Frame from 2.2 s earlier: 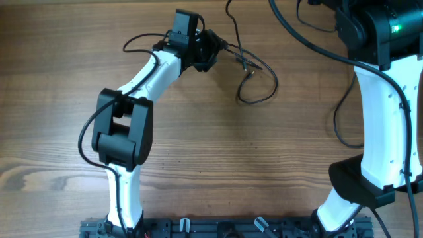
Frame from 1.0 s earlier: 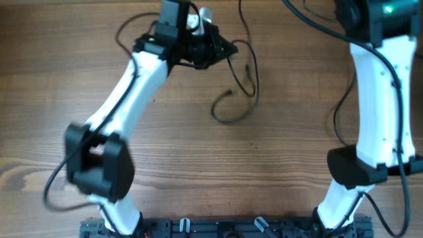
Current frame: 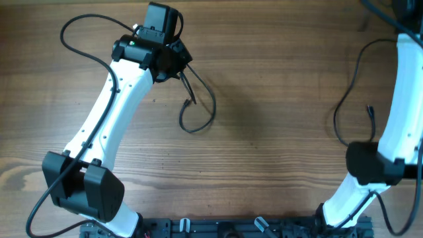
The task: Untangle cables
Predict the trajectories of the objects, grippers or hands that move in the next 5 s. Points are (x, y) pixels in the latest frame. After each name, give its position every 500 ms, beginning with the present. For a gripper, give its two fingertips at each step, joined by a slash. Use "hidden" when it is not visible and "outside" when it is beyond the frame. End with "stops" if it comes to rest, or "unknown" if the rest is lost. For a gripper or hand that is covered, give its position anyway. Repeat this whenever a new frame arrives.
short black USB cable: (197, 97) (197, 97) (197, 97) (198, 76) (196, 56) (192, 55) (194, 52) (220, 41) (322, 42) (406, 79) (406, 117)
thin black cable: (364, 22) (385, 52) (370, 19) (382, 22) (386, 45) (387, 51) stops
robot's left gripper: (178, 62)/(179, 62) (178, 62)/(179, 62) (178, 62)/(179, 62) (196, 47)/(196, 47) (178, 26)/(178, 26) (171, 27)/(171, 27) (173, 29)/(173, 28) (165, 34)/(174, 17) (154, 41)/(169, 21) (152, 43)/(168, 22) (151, 45)/(167, 24)
robot's right gripper: outside outside outside/(418, 11) outside outside (212, 39)/(219, 25) (201, 25)/(201, 24) (232, 9)/(233, 9) outside outside outside

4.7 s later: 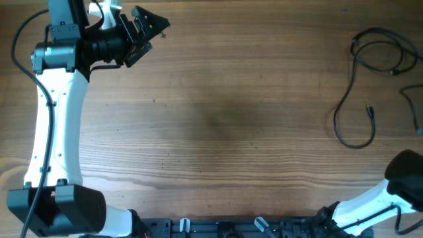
short black USB cable: (413, 106) (401, 125) (398, 129) stops
robot's right gripper: outside outside outside (348, 9)/(379, 20) (298, 37)/(336, 30) (300, 41)/(340, 33) (299, 51)/(341, 25) (288, 111)/(327, 88) (280, 134)/(315, 114) (278, 137)/(311, 118) (278, 137)/(311, 118)

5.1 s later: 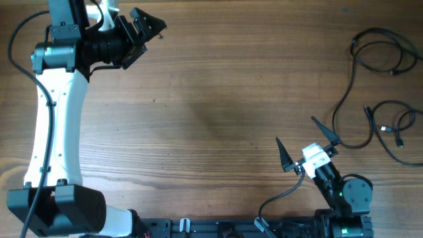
robot's left gripper: (147, 47)/(164, 25) (135, 44)/(162, 31) (126, 43)/(160, 46) (121, 80)/(157, 87) (123, 105)/(158, 112) (119, 115)/(155, 121) (121, 121)/(156, 126) (122, 124)/(157, 129) stops

